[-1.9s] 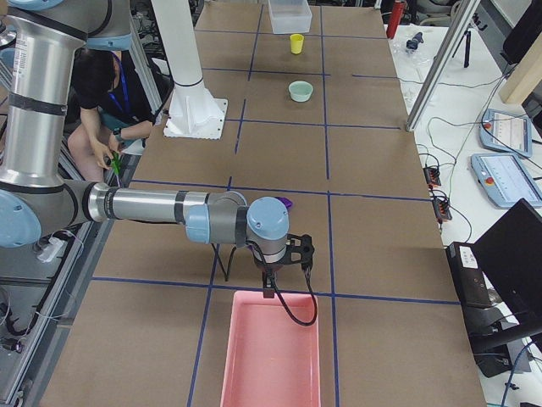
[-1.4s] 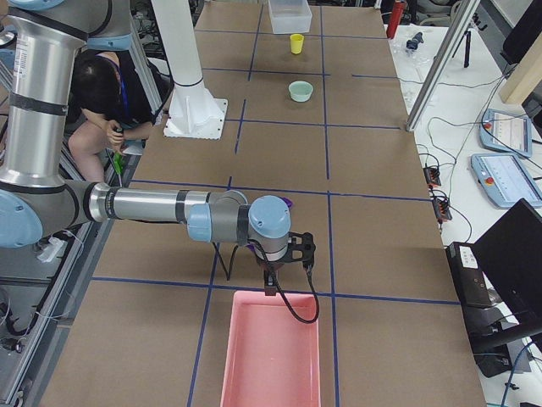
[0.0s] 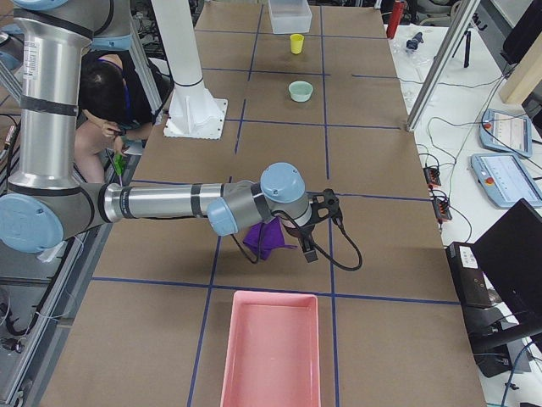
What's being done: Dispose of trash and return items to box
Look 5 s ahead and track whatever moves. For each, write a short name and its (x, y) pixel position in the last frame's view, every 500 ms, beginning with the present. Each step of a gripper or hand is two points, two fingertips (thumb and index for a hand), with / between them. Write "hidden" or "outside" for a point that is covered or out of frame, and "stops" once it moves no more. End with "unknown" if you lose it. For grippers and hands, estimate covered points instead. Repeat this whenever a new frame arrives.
yellow cup: (296, 44) (296, 44) (296, 44) (296, 44) (296, 44) (299, 29) (303, 14) (305, 2) (297, 6) (289, 9) (283, 12)
robot's left gripper: outside (317, 14)/(308, 19) (311, 27)/(305, 34) (302, 34)/(298, 40) (298, 39)/(297, 40) (296, 40)/(295, 40) (303, 18)/(302, 18) outside outside (293, 7)/(293, 7) (287, 14)/(286, 15)

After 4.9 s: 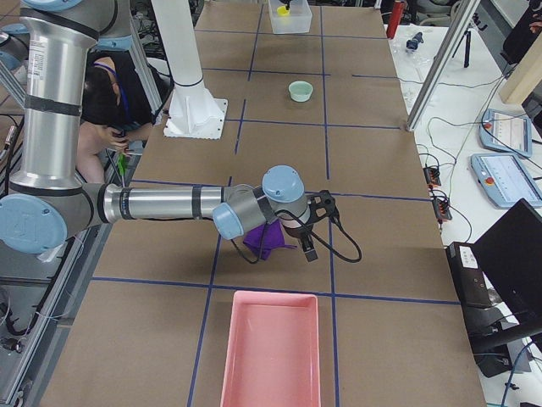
purple cloth: (268, 230) (268, 230) (268, 230) (268, 230) (268, 230) (268, 229) (269, 231) (275, 237) (281, 243) (281, 280) (278, 337)
robot's left gripper: (288, 13)/(287, 13) (290, 14)/(284, 16) (309, 8)/(298, 13) (317, 5)/(306, 11) stops
robot's right gripper: (302, 230)/(312, 256) (303, 228)/(314, 253) (303, 205)/(315, 228) (288, 197)/(299, 216) (268, 209)/(278, 225) (262, 212)/(272, 226) (264, 216)/(268, 221) (270, 210)/(271, 211) (281, 218)/(282, 219) (291, 254)/(293, 255) (279, 313)/(281, 315)

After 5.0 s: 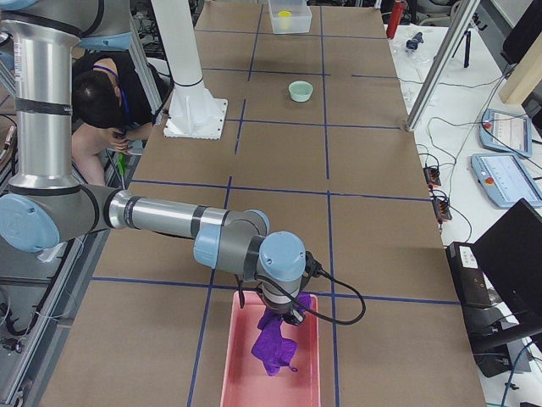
purple cloth: (278, 337) (276, 342) (274, 347) stops
pale green bowl: (301, 91) (301, 91) (301, 91) (301, 91) (301, 91) (300, 90) (299, 84) (302, 54) (305, 21) (298, 12) (290, 3)
hand on the left: (119, 131)/(118, 141) (116, 132)/(115, 141) (113, 133)/(111, 141) (107, 131)/(105, 138) (95, 125)/(92, 129) (87, 126)/(85, 130) stops
robot's left gripper: (320, 3)/(309, 9) (321, 1)/(311, 7) (316, 19)/(312, 23) (306, 53)/(305, 57) (298, 78)/(299, 82) (298, 84)/(299, 88) (298, 83)/(298, 83) (307, 49)/(307, 49) (311, 13)/(311, 13) outside outside
robot's right gripper: (279, 313)/(281, 315) (273, 301)/(288, 320) (286, 265)/(299, 294) (292, 256)/(305, 284) stops

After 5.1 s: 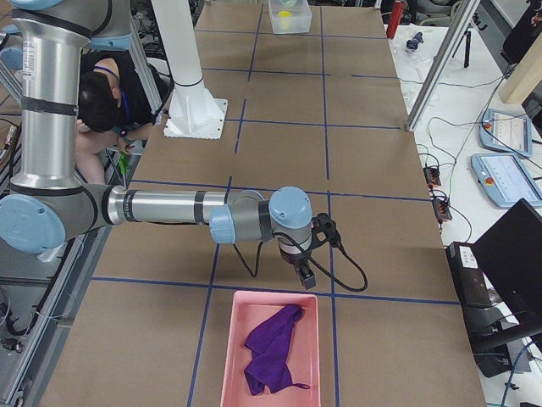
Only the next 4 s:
hand on the left: (86, 125)/(89, 130) (99, 130)/(102, 136) (113, 135)/(116, 143) (121, 134)/(123, 143) stops
robot's left gripper: outside outside outside outside outside outside/(300, 1) stops
robot's right gripper: (293, 256)/(306, 283) (293, 256)/(306, 283) (293, 256)/(306, 283) (296, 253)/(307, 281) (302, 247)/(307, 277) (296, 244)/(300, 273) (291, 242)/(295, 270) (279, 250)/(281, 278) (279, 250)/(281, 279)

